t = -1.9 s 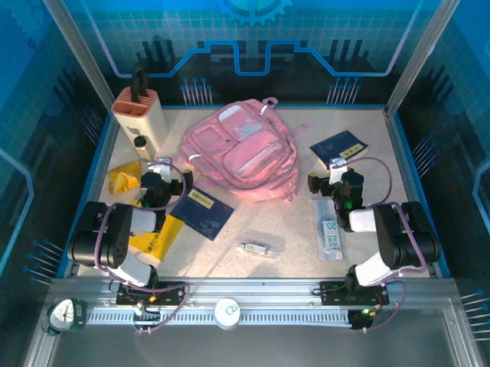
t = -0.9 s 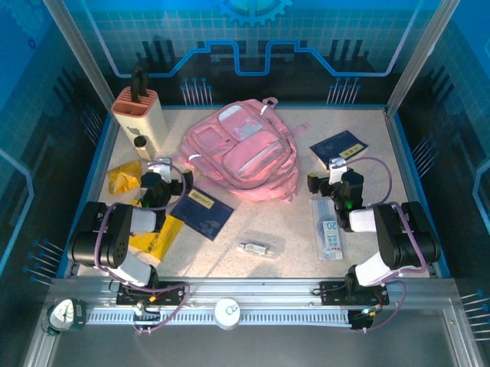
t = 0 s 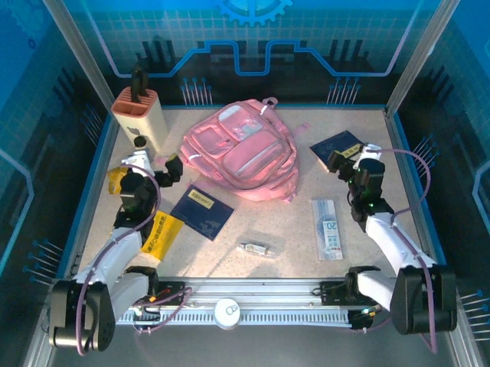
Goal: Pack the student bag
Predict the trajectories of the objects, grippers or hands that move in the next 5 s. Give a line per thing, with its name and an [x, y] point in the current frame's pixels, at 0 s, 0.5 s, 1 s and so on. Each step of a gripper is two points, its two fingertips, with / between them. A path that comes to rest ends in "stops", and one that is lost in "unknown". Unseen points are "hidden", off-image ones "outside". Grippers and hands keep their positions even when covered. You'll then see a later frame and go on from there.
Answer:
pink backpack: [241, 150] [241, 150] [241, 150] [241, 150] [249, 148] [256, 148] [255, 151] [254, 153] [254, 151] [249, 148] [244, 146]
robot's left gripper: [148, 159]/[174, 155] [163, 175]/[180, 163] [207, 195]/[225, 183] [233, 197]/[251, 185] [238, 193]/[256, 179] [226, 172]/[242, 157] [209, 167]/[227, 151] [222, 181]/[240, 168] [247, 206]/[267, 195] [250, 200]/[270, 189] [207, 175]/[226, 161]
robot's right gripper: [338, 153]/[364, 161] [331, 169]/[352, 181] [291, 170]/[312, 179] [283, 163]/[301, 170] [289, 169]/[292, 170] [279, 183]/[281, 183] [253, 189]/[269, 190] [282, 169]/[305, 175] [289, 163]/[310, 172] [291, 159]/[298, 163] [264, 168]/[265, 168]

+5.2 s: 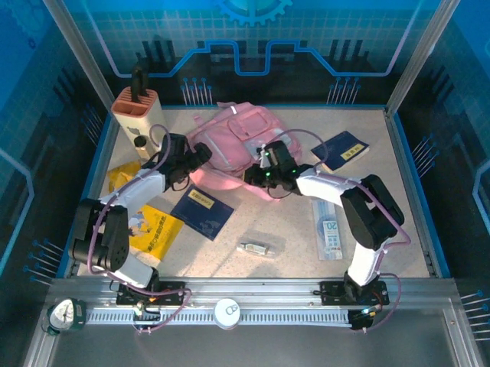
pink backpack: [243, 145] [241, 147] [240, 147] [239, 147] [245, 143] [252, 141] stops
robot's left gripper: [188, 170]/[207, 154] [187, 175]/[207, 161] [230, 198]/[252, 189] [243, 201]/[264, 195] [244, 188]/[261, 189] [234, 166]/[251, 167] [253, 189]/[267, 193] [258, 185]/[270, 189] [258, 182]/[266, 184] [259, 181]/[260, 181] [232, 181]/[232, 181]
robot's right gripper: [245, 178]/[246, 178] [256, 175]/[275, 180] [282, 172]/[296, 185] [276, 173]/[281, 179] [281, 167]/[281, 168] [283, 168]/[284, 169] [284, 171]/[284, 171] [284, 169]/[284, 170] [284, 169]/[284, 169] [284, 167]/[285, 168] [292, 155]/[293, 156]

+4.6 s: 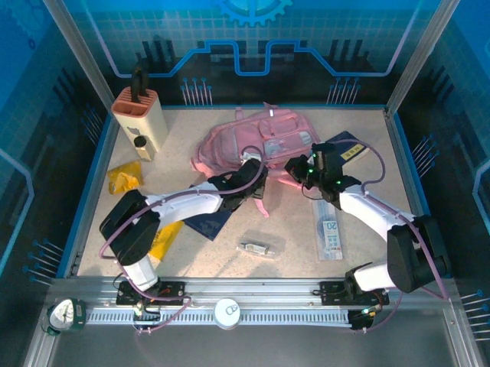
thick dark blue book: [340, 151] [340, 151] [340, 151] [340, 151] [340, 151] [340, 151] [344, 148] [348, 145] [348, 145] [349, 143] [352, 141]
robot's left gripper: [254, 180]/[254, 180] [234, 182]/[234, 182] [257, 182]/[258, 182] [256, 185]/[256, 185] [256, 187]/[257, 187] [244, 182]/[244, 182] [252, 183]/[252, 183] [270, 188]/[270, 188] [272, 190]/[272, 190] [252, 188]/[252, 188] [241, 185]/[242, 185]
robot's right gripper: [287, 165]/[287, 166] [292, 151]/[292, 151] [295, 139]/[302, 146] [274, 169]/[285, 180] [267, 173]/[271, 178] [270, 165]/[270, 166] [281, 148]/[282, 149] [289, 154]/[299, 163] [275, 171]/[282, 179] [285, 170]/[285, 170] [286, 154]/[290, 156]

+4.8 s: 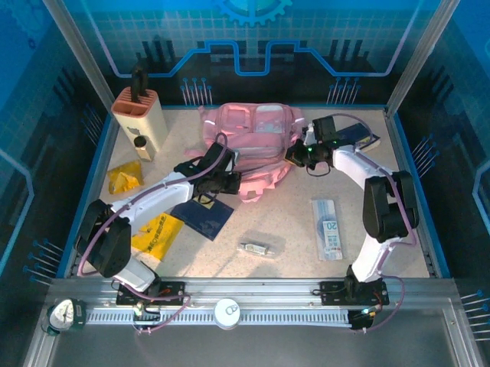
robot's left gripper: [236, 184]/[236, 184] [251, 188]/[251, 188] [260, 189]/[260, 189] [262, 191]/[262, 191] [264, 191]/[264, 191] [259, 190]/[259, 190] [238, 183]/[238, 183] [242, 181]/[243, 181] [245, 182]/[245, 182] [245, 185]/[245, 185] [237, 181]/[237, 181]
robot's right gripper: [286, 158]/[286, 158] [286, 155]/[297, 161] [278, 172]/[291, 182] [278, 171]/[291, 185] [277, 179]/[283, 184] [282, 181]/[283, 181] [292, 161]/[292, 162] [274, 168]/[289, 173] [260, 176]/[277, 187] [256, 179]/[266, 188] [260, 183]/[260, 183]

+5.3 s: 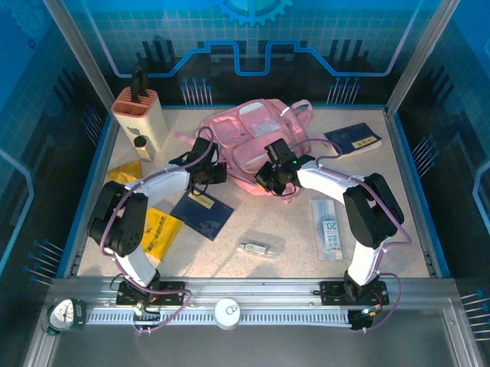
thin dark blue book: [202, 212] [202, 212] [202, 212] [202, 212] [204, 211] [208, 210] [213, 208] stops
yellow picture book: [146, 230] [146, 230] [146, 230] [146, 230] [150, 229] [160, 227] [170, 225] [170, 225] [170, 225] [169, 225] [164, 226]
robot's left gripper: [222, 174]/[223, 174] [213, 162]/[214, 162] [204, 166]/[210, 165] [169, 191]/[184, 185] [161, 217]/[174, 209] [175, 221]/[187, 214] [201, 224]/[212, 219] [168, 213]/[179, 204] [143, 220]/[153, 205] [141, 227]/[152, 210] [138, 232]/[150, 212]
robot's right gripper: [259, 184]/[259, 184] [247, 182]/[247, 182] [236, 182]/[247, 189] [230, 190]/[255, 187] [226, 208]/[248, 195] [228, 206]/[250, 193] [239, 201]/[263, 189] [220, 211]/[242, 200] [195, 223]/[210, 213] [187, 238]/[201, 228] [177, 249]/[192, 237]

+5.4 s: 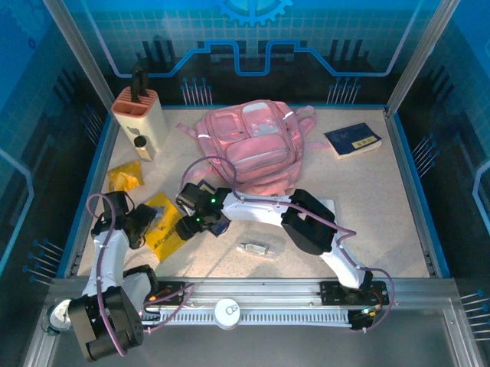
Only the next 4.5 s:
yellow picture book: [161, 226] [163, 225] [163, 224] [164, 224] [167, 222] [182, 194] [213, 167] [233, 160] [240, 157] [244, 156]
robot's left gripper: [141, 235]/[152, 215] [145, 235]/[155, 217] [146, 234]/[155, 217] [146, 234]/[155, 217] [146, 234]/[155, 215] [121, 191]/[136, 168] [163, 180]/[173, 161] [209, 176]/[216, 163] [225, 163]/[226, 161] [229, 157]/[229, 155]
robot's right gripper: [184, 234]/[199, 225] [177, 234]/[191, 225] [178, 231]/[190, 225] [181, 227]/[188, 225] [180, 224]/[181, 224] [186, 202]/[187, 202] [228, 164]/[228, 164] [245, 163]/[245, 164] [257, 162]/[258, 162] [263, 162]/[273, 172]

